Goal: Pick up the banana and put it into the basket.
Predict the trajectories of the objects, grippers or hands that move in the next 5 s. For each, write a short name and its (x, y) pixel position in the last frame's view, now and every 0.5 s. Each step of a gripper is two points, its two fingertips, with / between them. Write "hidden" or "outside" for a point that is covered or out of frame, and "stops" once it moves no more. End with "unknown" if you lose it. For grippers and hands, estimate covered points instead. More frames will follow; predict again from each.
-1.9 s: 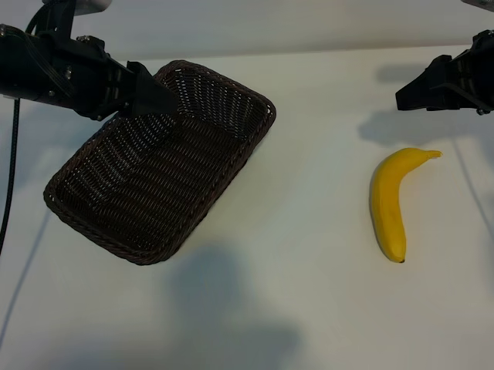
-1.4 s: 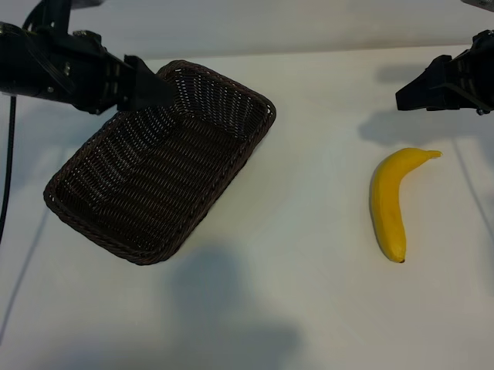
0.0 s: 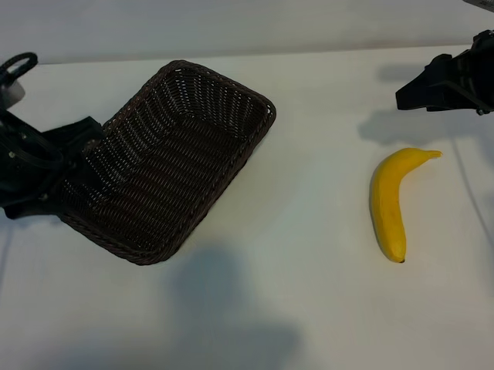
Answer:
dark brown wicker basket: (160, 163) (160, 163) (160, 163) (161, 162) (164, 158) (174, 149) (185, 140) (188, 141) (190, 152) (207, 165) (234, 176)
robot's left gripper: (62, 206)/(97, 183) (62, 224)/(92, 192) (62, 243)/(93, 210) (87, 245)/(116, 215) (99, 239)/(126, 210) (116, 235)/(140, 208) (125, 219)/(134, 208) (90, 188)/(99, 180) (85, 159)/(95, 155) (101, 179)/(110, 177) (140, 184)/(149, 182)

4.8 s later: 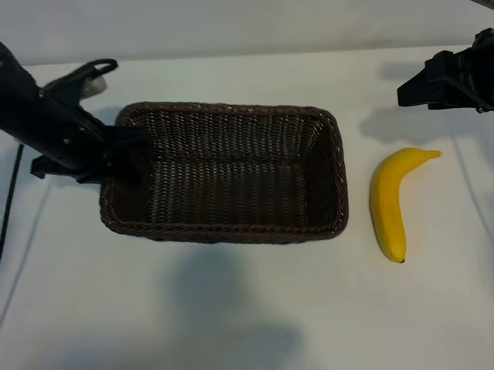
dark brown wicker basket: (225, 173) (249, 181) stops
robot's left gripper: (128, 180)/(137, 178) (156, 189)/(165, 187) (156, 188)/(165, 186) (145, 189)/(174, 181) (84, 130)/(120, 129) outside outside outside outside outside outside

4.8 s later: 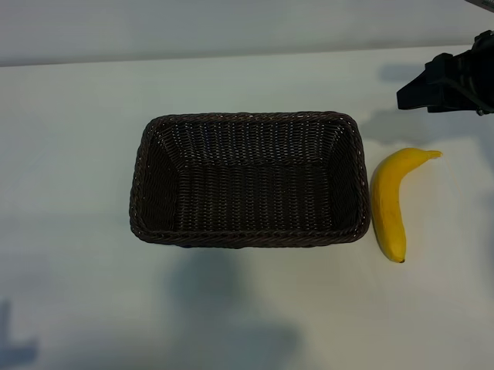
yellow banana: (393, 199) (393, 199) (393, 199) (393, 199) (393, 199) (393, 199) (393, 199) (393, 199) (393, 199) (398, 201) (413, 204)
robot's right gripper: (402, 100)/(427, 104) (412, 101)/(440, 105) (414, 92)/(443, 98) (417, 119)/(452, 127) (417, 110)/(450, 127) (390, 127)/(421, 145) (393, 124)/(424, 142) (385, 145)/(414, 163) (382, 165)/(410, 182) (383, 168)/(406, 182) (393, 173)/(418, 185)

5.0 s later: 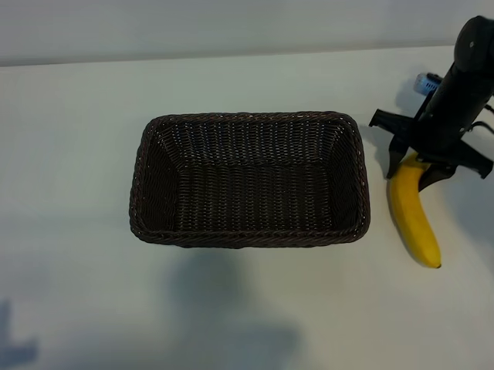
yellow banana: (413, 204) (436, 182) (395, 159) (354, 136) (294, 134) (264, 142) (255, 160) (252, 165) (257, 197) (261, 219) (262, 221)
robot's right gripper: (393, 173)/(418, 185) (409, 149)/(437, 159) (376, 94)/(405, 98) (317, 104)/(344, 100) (255, 145)/(271, 120) (235, 169)/(242, 139) (222, 188)/(230, 162) (220, 189)/(229, 163) (221, 194)/(236, 161) (216, 145)/(231, 112) (321, 67)/(346, 45)

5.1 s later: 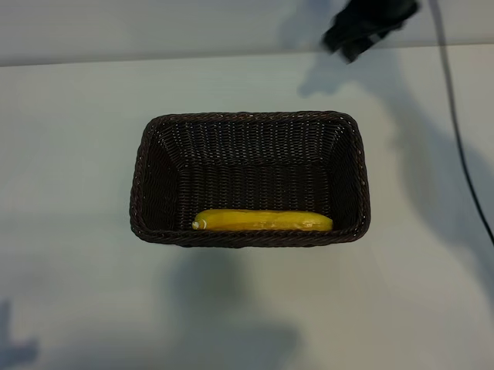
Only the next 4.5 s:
robot's right gripper: (342, 57)/(369, 37) (422, 27)/(457, 26) (441, 24)/(478, 24) (474, 87)/outside outside outside outside outside outside outside

